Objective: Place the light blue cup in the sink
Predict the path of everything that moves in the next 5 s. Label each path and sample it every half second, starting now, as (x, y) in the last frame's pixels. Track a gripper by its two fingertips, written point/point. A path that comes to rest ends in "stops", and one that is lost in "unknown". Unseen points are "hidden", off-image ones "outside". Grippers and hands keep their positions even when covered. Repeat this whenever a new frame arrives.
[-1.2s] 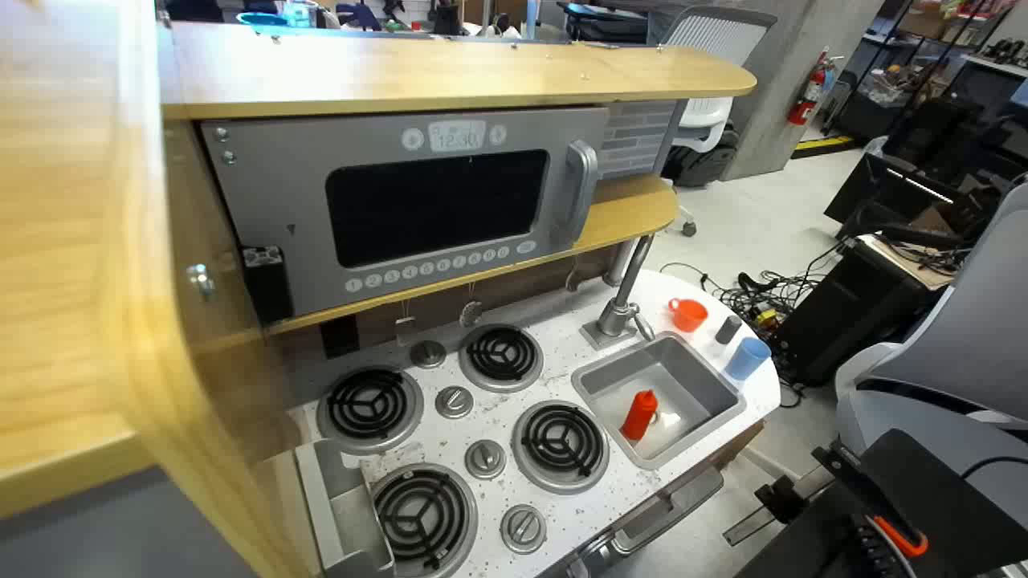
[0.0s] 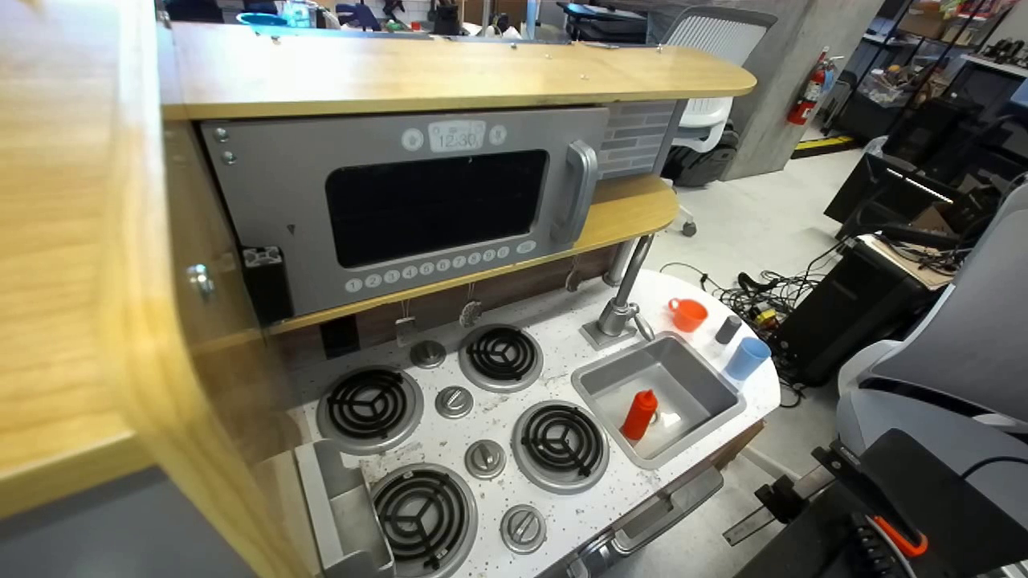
gripper: outside outside outside (925, 215)/(890, 247) (872, 296)/(839, 323) (841, 331)/(809, 355) (808, 337)/(778, 362) (788, 337)/(759, 363) (772, 343)/(744, 369) (761, 347)/(733, 373) (748, 362)/(732, 378)

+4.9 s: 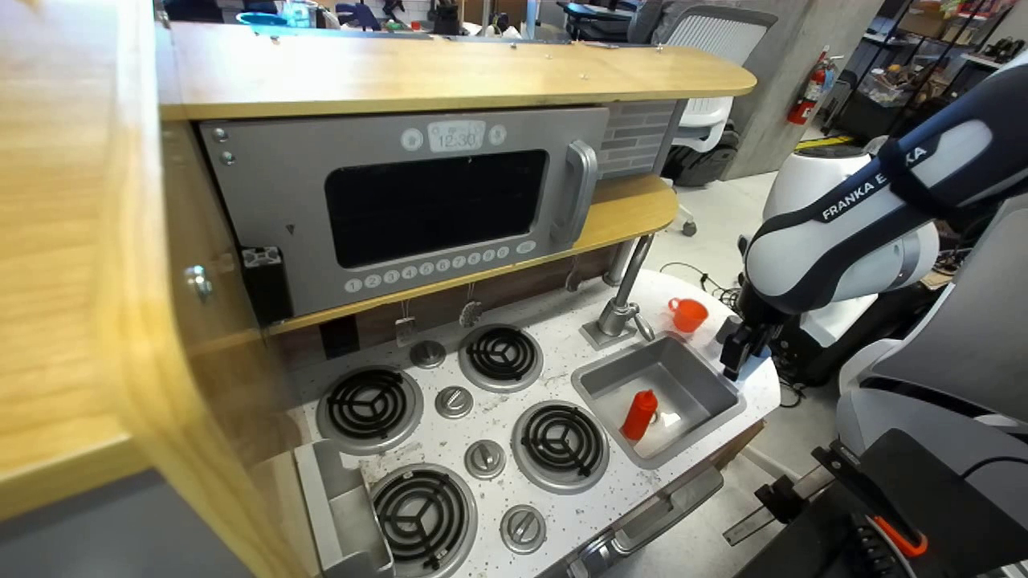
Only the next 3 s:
light blue cup: (747, 358) (741, 360) (729, 348) (708, 368) (694, 393) (692, 400) (687, 408)
gripper: (752, 358)/(732, 377) (738, 364)/(734, 367) (726, 352)/(725, 353) (706, 370)/(705, 371) (690, 397)/(690, 398) (691, 400)/(690, 406) (694, 365)/(686, 392)

